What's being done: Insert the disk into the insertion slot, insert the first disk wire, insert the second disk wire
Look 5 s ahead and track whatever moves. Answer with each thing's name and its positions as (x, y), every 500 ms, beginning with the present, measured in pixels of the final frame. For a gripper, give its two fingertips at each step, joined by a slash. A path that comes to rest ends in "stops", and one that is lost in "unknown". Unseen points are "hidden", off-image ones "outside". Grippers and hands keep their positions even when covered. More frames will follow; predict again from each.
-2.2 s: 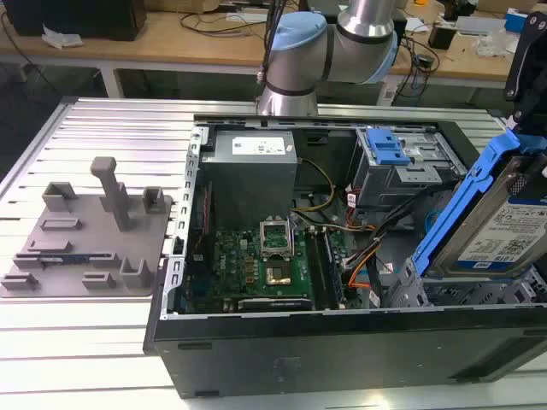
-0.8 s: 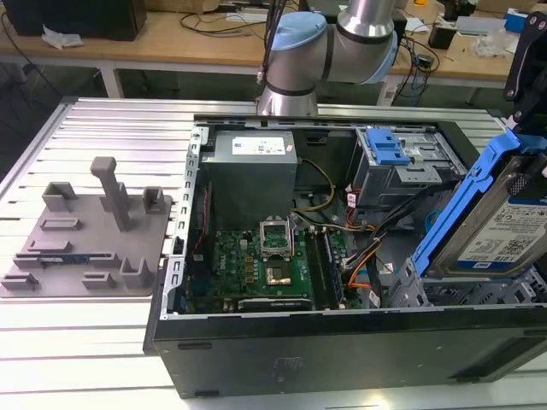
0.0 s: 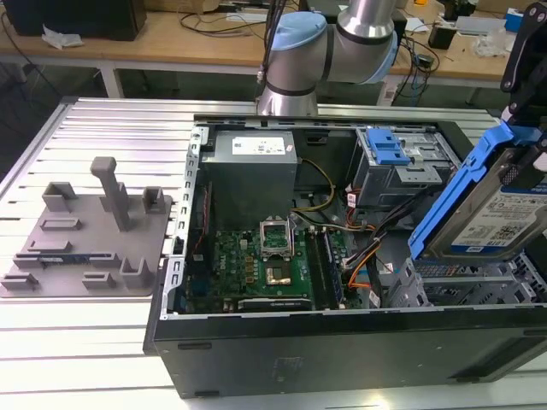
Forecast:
hard disk in blue caddy: (501, 198) (506, 198) (510, 198) (512, 198) (512, 198) (512, 199) (512, 200) (512, 201) (510, 201) (508, 203) (506, 206)

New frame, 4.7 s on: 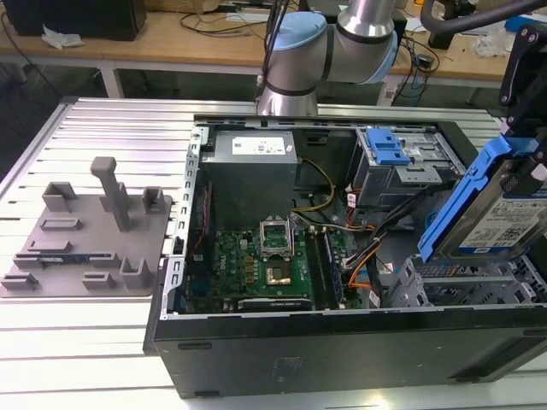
hard disk in blue caddy: (507, 204) (505, 208) (503, 211) (501, 214) (499, 217) (496, 221) (493, 225) (490, 230) (484, 239) (473, 252) (463, 265)
gripper: (500, 165)/(516, 189) (498, 169)/(513, 192) (495, 172)/(511, 196) (493, 176)/(508, 199) (492, 179)/(507, 202) (492, 181)/(506, 205) (489, 187)/(503, 210) (486, 193)/(500, 216) (482, 199)/(496, 223) (478, 208)/(491, 232) (473, 217)/(486, 241)

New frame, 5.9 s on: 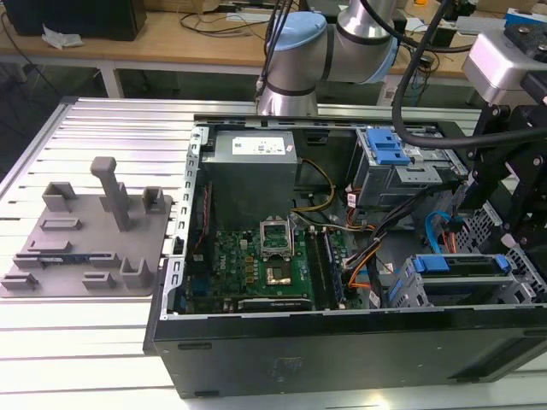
gripper: (470, 209)/(491, 249) (470, 209)/(491, 249) (470, 209)/(491, 249) (470, 209)/(492, 250) (476, 223)/(502, 262) (479, 229)/(505, 268) (481, 232)/(506, 269) (467, 210)/(490, 241) (463, 198)/(486, 224) (476, 199)/(502, 221) (493, 199)/(519, 220)

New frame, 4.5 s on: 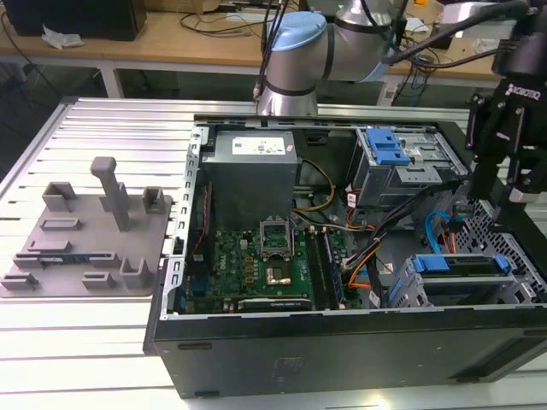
gripper: (476, 199)/(502, 221) (493, 199)/(519, 220) (488, 202)/(511, 224) (480, 199)/(500, 219) (468, 188)/(486, 205) (464, 189)/(483, 205) (462, 191)/(482, 207) (460, 191)/(479, 205) (460, 200)/(473, 210) stops

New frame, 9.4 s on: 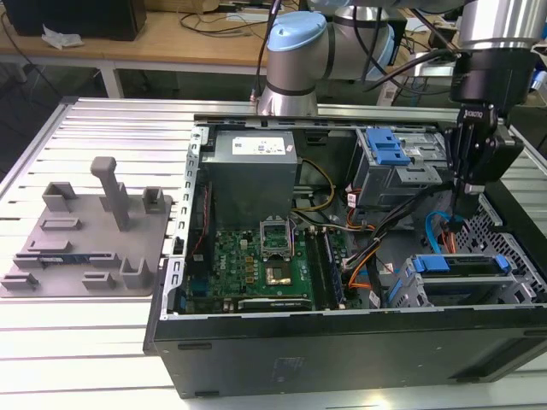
gripper: (465, 210)/(467, 212) (464, 211)/(466, 213) (461, 205)/(463, 208) (459, 201)/(462, 204) (462, 203)/(464, 207) (467, 210)/(469, 214) (471, 215)/(473, 219) (474, 218)/(477, 221) (477, 219)/(479, 223) (479, 221)/(481, 225) (480, 223)/(482, 228)

